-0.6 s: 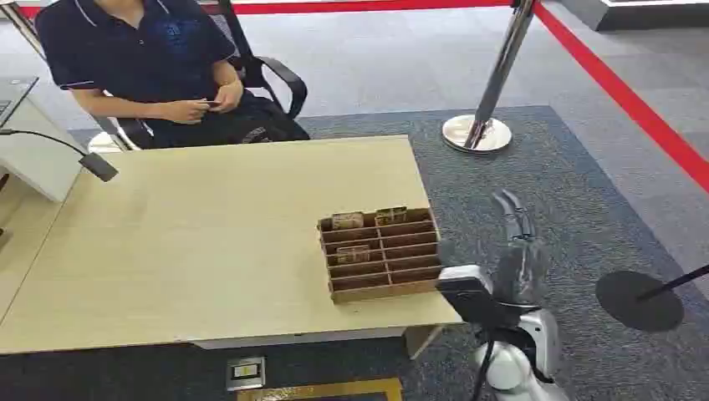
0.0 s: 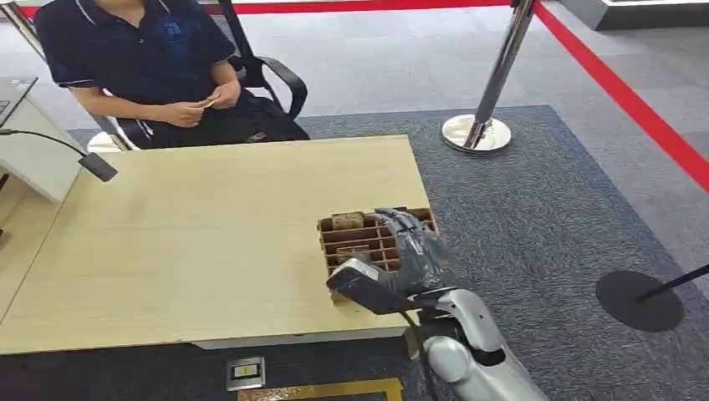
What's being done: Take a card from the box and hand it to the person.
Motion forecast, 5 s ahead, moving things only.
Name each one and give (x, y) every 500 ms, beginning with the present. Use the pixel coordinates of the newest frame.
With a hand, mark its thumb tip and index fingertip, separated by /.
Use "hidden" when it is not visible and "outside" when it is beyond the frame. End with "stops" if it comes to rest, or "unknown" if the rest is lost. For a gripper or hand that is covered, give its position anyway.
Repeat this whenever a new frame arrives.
gold and dark patterned card: (208, 102) (218, 109) (224, 115) (215, 120) (205, 124) (214, 121) (212, 122) (202, 125) (207, 123) (212, 122) (213, 123)
five-fingered robot hand: (364, 264)/(364, 215) (352, 259)/(355, 221) (341, 256)/(347, 227) (341, 256)/(346, 230) (340, 256)/(345, 233) (344, 261)/(345, 237) (346, 265)/(345, 240) (345, 264)/(346, 239) (343, 262)/(345, 236) stops
human hand on the left: (205, 104)/(203, 112) (216, 110)/(213, 118) (223, 116)/(220, 124) (212, 119)/(211, 128) (201, 123)/(202, 133) (209, 119)/(211, 130) (206, 118)/(211, 130) (197, 119)/(202, 132) (201, 118)/(206, 131) stops
human hand on the right: (213, 97)/(213, 106) (224, 105)/(221, 113) (230, 111)/(225, 120) (217, 114)/(217, 125) (204, 117)/(208, 130) (218, 113)/(221, 125) (220, 113)/(223, 126) (211, 117)/(215, 129) (216, 114)/(218, 127) (222, 113)/(224, 126) (223, 112)/(227, 126)

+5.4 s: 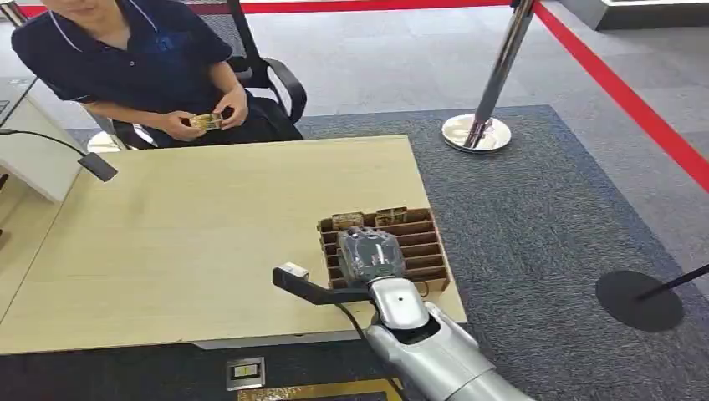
tan printed card: hidden (353, 256) (353, 256) (353, 256) hidden (344, 244) (309, 228) (286, 233) (268, 226) (252, 212) (233, 198)
gold and dark patterned card: (206, 122) (214, 125) (223, 121) (208, 118) (210, 130) (208, 174) stops
five-fingered robot hand: (340, 259)/(341, 238) (341, 259)/(342, 238) (342, 258)/(345, 240) (345, 258)/(346, 243) (344, 256)/(345, 243) (336, 247)/(337, 237) (309, 229)/(308, 218) (286, 236)/(284, 225) (278, 246)/(274, 222) (278, 254)/(273, 216) outside
human hand on the left: (196, 116)/(203, 131) (203, 120)/(208, 134) (214, 116)/(218, 131) (196, 115)/(202, 129) (197, 124)/(202, 134) (209, 130)/(209, 139) (222, 127)/(218, 135) (208, 137)/(203, 142) stops
human hand on the right: (216, 111)/(222, 124) (224, 113)/(229, 127) (232, 111)/(236, 124) (215, 107)/(220, 120) (216, 124)/(221, 130) (215, 165)/(224, 172) (223, 158)/(225, 168) (257, 213)/(244, 224) (264, 223)/(245, 233) (248, 205)/(235, 214) (227, 191)/(224, 202)

